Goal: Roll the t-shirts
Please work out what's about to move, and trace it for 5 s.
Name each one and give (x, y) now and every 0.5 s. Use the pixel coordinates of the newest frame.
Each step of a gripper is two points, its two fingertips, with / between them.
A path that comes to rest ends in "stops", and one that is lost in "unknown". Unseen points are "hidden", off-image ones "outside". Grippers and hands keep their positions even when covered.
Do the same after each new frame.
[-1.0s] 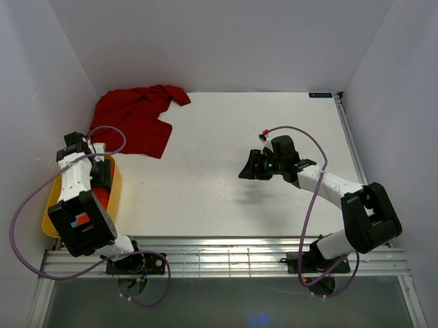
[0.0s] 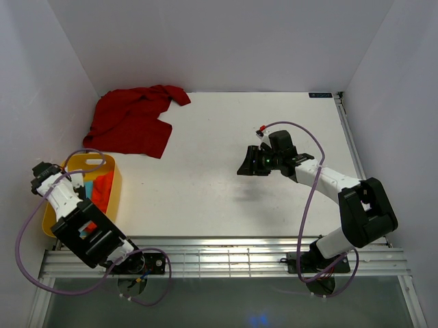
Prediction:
robot's left gripper: (83, 220)/(87, 219) (92, 230)/(95, 230) (64, 188)/(72, 186) (99, 186)/(103, 185) (103, 183)/(108, 181) (94, 176)/(101, 174) (95, 207)/(103, 206) (109, 137)/(118, 140) (137, 130)/(145, 134) (182, 163)/(188, 167) (191, 167)/(198, 171)
robot's right gripper: (238, 172)/(246, 173) (238, 172)/(246, 172) (237, 170)/(246, 171) (239, 169)/(248, 169) (241, 168)/(249, 168) (241, 168)/(250, 168) (241, 168)/(250, 168) (258, 156)/(268, 157) (281, 153)/(295, 154) (288, 162)/(304, 165) (292, 161)/(309, 166)

